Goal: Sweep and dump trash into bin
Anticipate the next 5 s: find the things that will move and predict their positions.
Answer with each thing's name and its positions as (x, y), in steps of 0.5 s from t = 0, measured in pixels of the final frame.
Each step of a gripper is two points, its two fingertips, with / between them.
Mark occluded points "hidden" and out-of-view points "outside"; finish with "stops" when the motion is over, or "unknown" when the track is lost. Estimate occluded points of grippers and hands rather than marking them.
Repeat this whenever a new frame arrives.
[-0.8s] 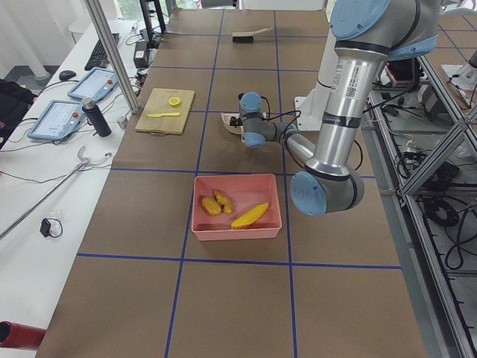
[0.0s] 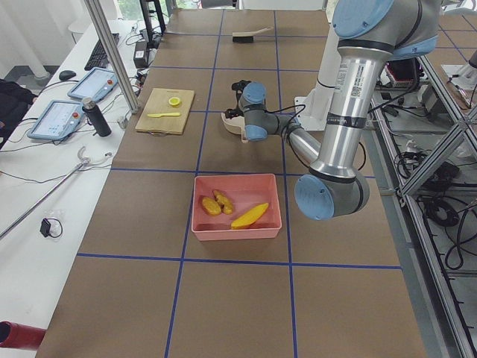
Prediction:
robot's left gripper: (228, 117)/(245, 113) (209, 119)/(225, 112) (193, 149)/(207, 136) (198, 199)/(207, 179) (220, 255)/(226, 230) (247, 289)/(249, 259) (241, 286)/(242, 256) (230, 270)/(232, 242) (226, 263)/(230, 237) stops

